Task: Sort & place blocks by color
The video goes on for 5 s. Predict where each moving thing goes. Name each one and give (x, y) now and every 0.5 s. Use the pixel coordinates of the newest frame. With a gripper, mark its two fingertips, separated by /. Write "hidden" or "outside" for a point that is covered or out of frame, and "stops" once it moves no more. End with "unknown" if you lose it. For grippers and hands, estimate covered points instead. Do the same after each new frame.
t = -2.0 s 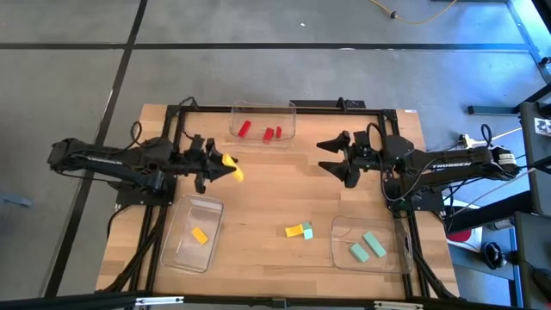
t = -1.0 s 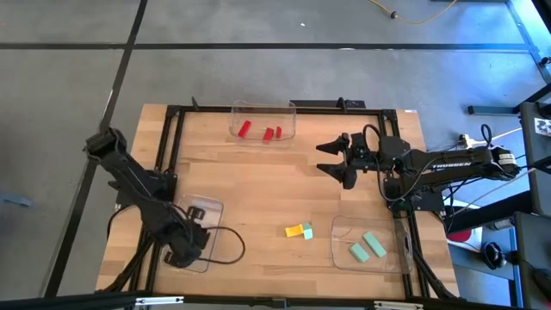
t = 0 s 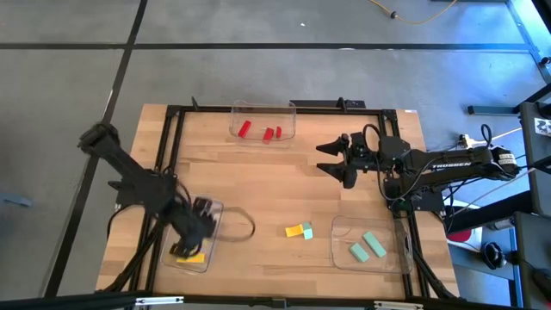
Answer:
short yellow block: (294, 231) (294, 231) (294, 231) hidden hidden hidden hidden hidden hidden (294, 182) (274, 189)
robot's left gripper: (206, 229)/(200, 244) (244, 146)/(247, 160) (255, 159)/(255, 171) (255, 158)/(254, 171) (254, 156)/(255, 169) (253, 151)/(255, 163) (252, 150)/(255, 161) (252, 148)/(255, 160) (250, 151)/(250, 162) (250, 147)/(251, 158) (252, 149)/(254, 160)
robot's right gripper: (317, 165)/(316, 148) (317, 164)/(316, 148) (317, 164)/(316, 148) (317, 164)/(316, 149) (305, 224)/(300, 204) (291, 242)/(288, 220) (291, 243)/(289, 222) (289, 234)/(289, 227) (293, 203)/(294, 197) (292, 187)/(292, 181) (287, 181)/(287, 175)

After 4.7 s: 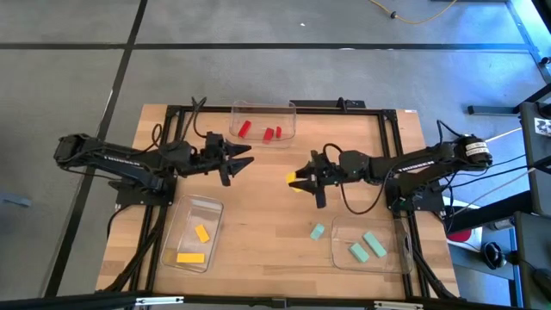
short yellow block: (294, 182) (262, 193) (230, 205) (209, 213) (205, 214) (201, 216) stops
robot's left gripper: (251, 148)/(254, 158) (252, 150)/(254, 161) (249, 140)/(248, 150) (236, 130)/(230, 137) (233, 129)/(227, 135) (233, 128)/(227, 135) (234, 128)/(230, 138) (250, 150)/(250, 162) (251, 162)/(251, 164) (251, 167)/(251, 167) (250, 172)/(250, 172)
robot's right gripper: (289, 184)/(289, 178) (285, 181)/(285, 175) (235, 210)/(235, 204) (203, 220)/(202, 213) (202, 222)/(201, 204) (248, 212)/(243, 196) (296, 206)/(297, 194) (297, 185)/(296, 170) stops

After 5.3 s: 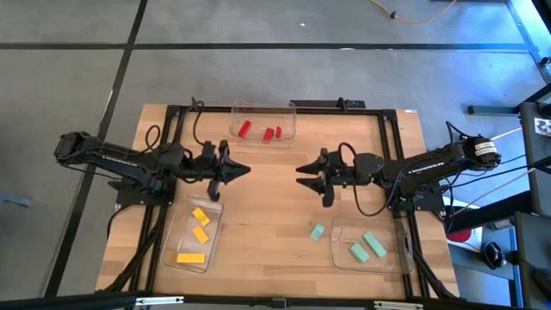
robot's right gripper: (296, 180)/(296, 170) (296, 178)/(296, 175) (296, 179)/(296, 178) (301, 197)/(300, 182) (315, 230)/(303, 216) (322, 237)/(309, 224) (317, 236)/(314, 220) (314, 240)/(320, 224) (320, 245)/(328, 229) (314, 243)/(323, 228) (311, 239)/(317, 224)

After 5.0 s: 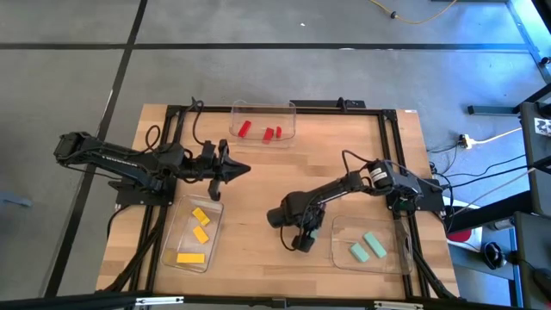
teal block: (313, 232) (310, 230) (310, 230) (310, 230) (310, 230) hidden hidden (307, 230) (300, 229) (294, 224) (288, 219)
robot's left gripper: (251, 169)/(251, 169) (251, 165)/(251, 165) (250, 163)/(250, 163) (250, 160)/(250, 160) (250, 160)/(250, 160) (250, 160)/(250, 160) (250, 160)/(250, 160) (249, 158)/(249, 158) stops
robot's right gripper: (311, 239)/(317, 224) (285, 219)/(290, 203) (300, 217)/(299, 200) (304, 230)/(295, 213) (302, 227)/(306, 211) (307, 231)/(316, 216) (313, 239)/(322, 225) (309, 250)/(318, 236) (302, 249)/(310, 236) (300, 247)/(306, 233) (289, 236)/(295, 222)

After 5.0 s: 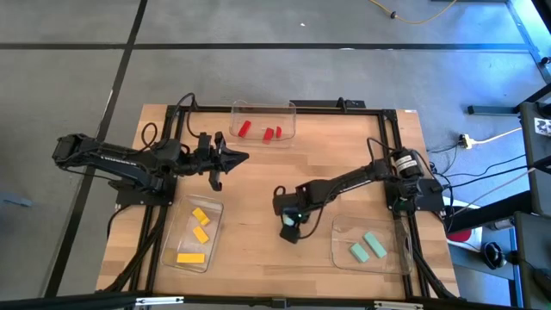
teal block: (288, 219) (271, 214) (271, 214) (271, 214) (271, 214) (271, 214) (271, 214) hidden hidden hidden hidden
robot's left gripper: (249, 155)/(249, 155) (249, 155)/(249, 155) (248, 154)/(248, 154) (249, 162)/(249, 162) (240, 180)/(240, 180) (241, 173)/(241, 173) (241, 172)/(241, 172) (242, 172)/(242, 172) (243, 169)/(243, 169) stops
robot's right gripper: (289, 236)/(295, 222) (270, 218)/(275, 203) (290, 221)/(291, 204) (274, 221)/(280, 206) (275, 223)/(285, 212) (274, 211)/(286, 202) (263, 217)/(278, 207) (266, 218)/(281, 211) (266, 221)/(280, 213) (274, 217)/(279, 214) (298, 212)/(303, 207)

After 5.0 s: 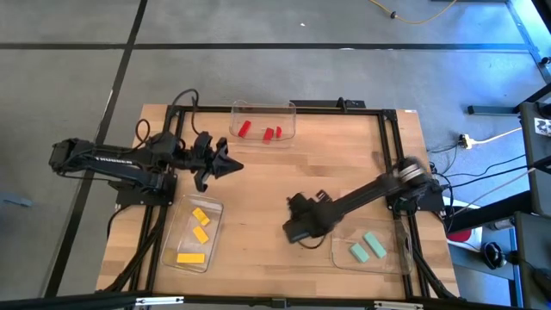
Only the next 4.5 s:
teal block: hidden (288, 188) (288, 174) (289, 163) (294, 167) (331, 221) (353, 246) (348, 250) (344, 254) (344, 254)
robot's left gripper: (243, 167)/(243, 167) (250, 159)/(250, 159) (264, 160)/(265, 168) (263, 162)/(263, 172) (263, 159)/(263, 169) stops
robot's right gripper: (298, 212)/(303, 207) (288, 196)/(291, 192) (290, 183)/(290, 178) (290, 171)/(291, 165) (294, 175)/(294, 169) (337, 219)/(336, 215) (367, 255)/(369, 249) (351, 258)/(354, 252) (354, 265)/(360, 251) (354, 242)/(357, 227)

